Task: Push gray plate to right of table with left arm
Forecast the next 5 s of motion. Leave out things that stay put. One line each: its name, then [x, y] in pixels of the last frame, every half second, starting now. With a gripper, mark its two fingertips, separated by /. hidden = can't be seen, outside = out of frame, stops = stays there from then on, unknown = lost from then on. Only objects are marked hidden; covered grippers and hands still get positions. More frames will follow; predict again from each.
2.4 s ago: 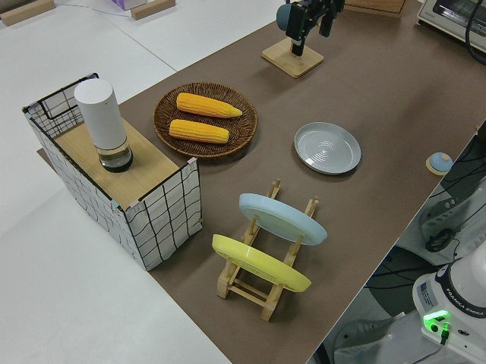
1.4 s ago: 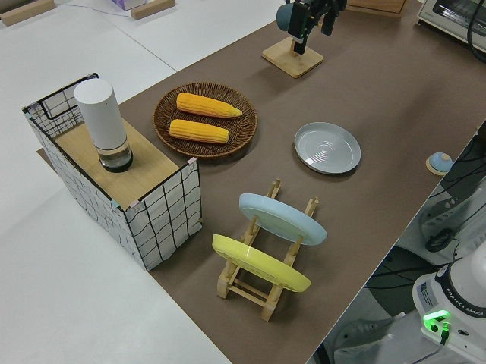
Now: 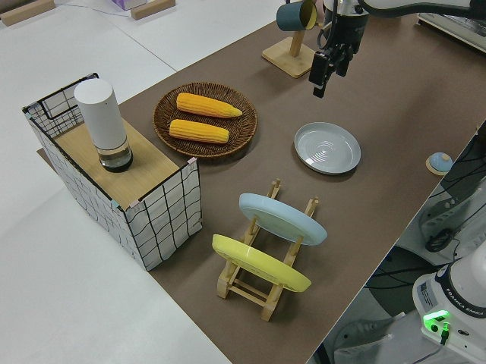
gray plate: [327, 148] [327, 148] [327, 148] [327, 148] [327, 148] [327, 148] [327, 148] [328, 148] [328, 148] [333, 145] [340, 140]
black robot gripper: [318, 96]/[341, 75] [316, 110]/[339, 89] [314, 124]/[336, 102] [312, 137]/[334, 115] [310, 150]/[331, 128] [309, 167]/[329, 145] [308, 175]/[328, 153] [309, 175]/[325, 158] [313, 172]/[320, 164] [318, 167]/[321, 163] [325, 161]/[328, 157]

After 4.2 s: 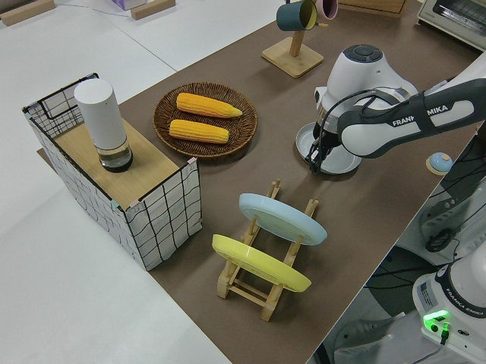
gray plate: [329, 148] [336, 143] [342, 138] [350, 131] [359, 122] [367, 113] [378, 103] [390, 94] [398, 87] [406, 81] [411, 78]
black robot gripper: [314, 171]/[317, 167] [321, 164]/[324, 161] [327, 158]/[331, 154] [335, 151]/[338, 147] [345, 141]/[348, 138] [355, 132]/[358, 129] [366, 122]/[370, 119] [379, 112]/[382, 109] [389, 106]/[392, 103] [398, 100]/[401, 97] [403, 97]/[406, 94]

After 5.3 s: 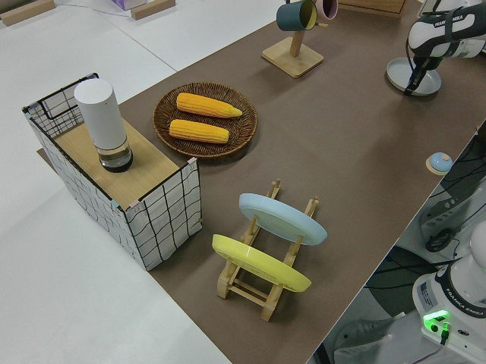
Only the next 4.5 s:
black robot gripper: [406, 95]/[409, 92] [403, 95]/[410, 87] [400, 95]/[411, 83] [395, 94]/[410, 78] [381, 88]/[398, 72] [368, 81]/[386, 66] [355, 76]/[374, 61] [340, 76]/[363, 58] [329, 75]/[354, 56] [328, 76]/[353, 57]

